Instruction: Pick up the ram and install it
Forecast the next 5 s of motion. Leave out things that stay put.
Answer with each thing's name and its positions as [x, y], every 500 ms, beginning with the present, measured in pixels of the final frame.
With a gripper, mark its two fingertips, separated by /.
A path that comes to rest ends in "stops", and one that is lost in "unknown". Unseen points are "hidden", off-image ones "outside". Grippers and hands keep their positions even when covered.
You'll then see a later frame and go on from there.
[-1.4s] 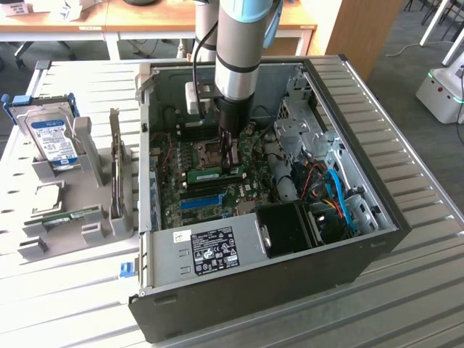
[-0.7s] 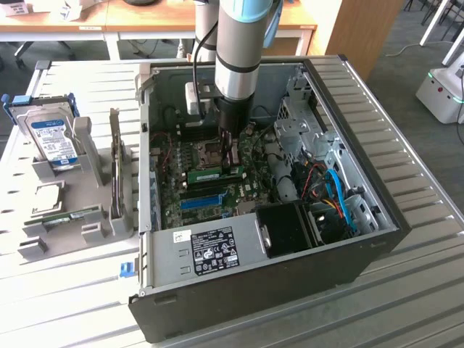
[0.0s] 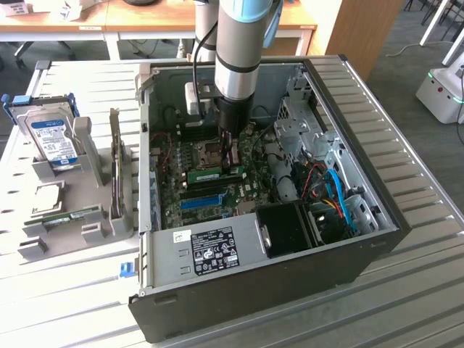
black robot gripper: [226, 173]/[225, 170] [226, 174]/[225, 170] [226, 174]/[225, 170] [226, 174]/[225, 171] [226, 175]/[225, 171] [226, 176]/[225, 171] [227, 177]/[225, 170] [227, 178]/[225, 170] [227, 177]/[225, 168] [227, 174]/[226, 164] [228, 169]/[226, 160]

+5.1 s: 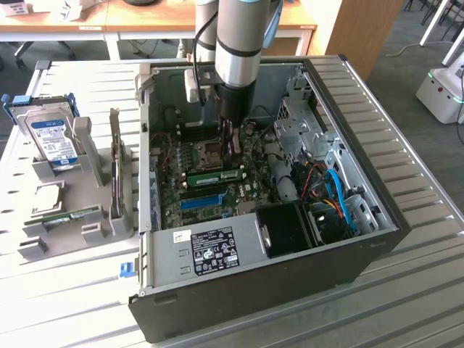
black robot gripper: [228, 168]/[226, 159] [228, 163]/[227, 154] [229, 158]/[227, 149] [230, 153]/[228, 144] [230, 148]/[228, 139] [231, 144]/[229, 135] [231, 140]/[229, 130] [231, 137]/[229, 128] stops

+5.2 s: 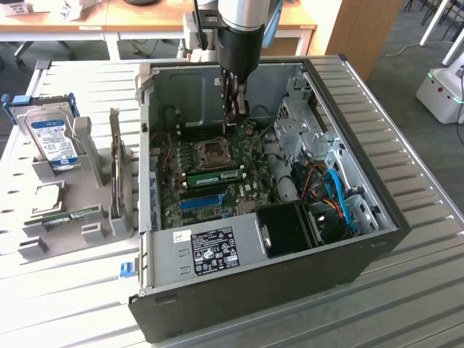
black robot gripper: [230, 133]/[230, 130] [230, 133]/[230, 130] [231, 133]/[230, 130] [232, 133]/[232, 130] [236, 132]/[235, 129] [239, 132]/[238, 129] [242, 132]/[242, 129] [244, 132]/[243, 129] [246, 131]/[245, 129] [247, 131]/[246, 128] [247, 135]/[246, 133]

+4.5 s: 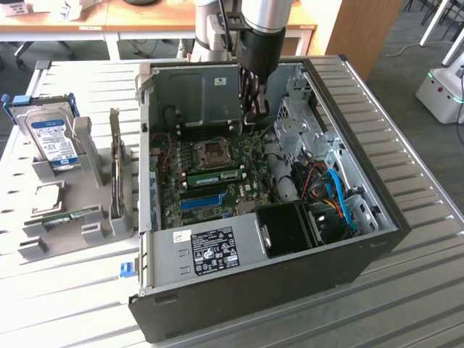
black robot gripper: [247, 131]/[246, 128] [247, 135]/[246, 133] [246, 140]/[245, 137] [245, 144]/[245, 141] [245, 148]/[244, 145] [244, 151]/[243, 149] [244, 155]/[243, 152] [243, 158]/[242, 155] [243, 161]/[242, 158] [242, 163]/[241, 160] [241, 166]/[241, 163]

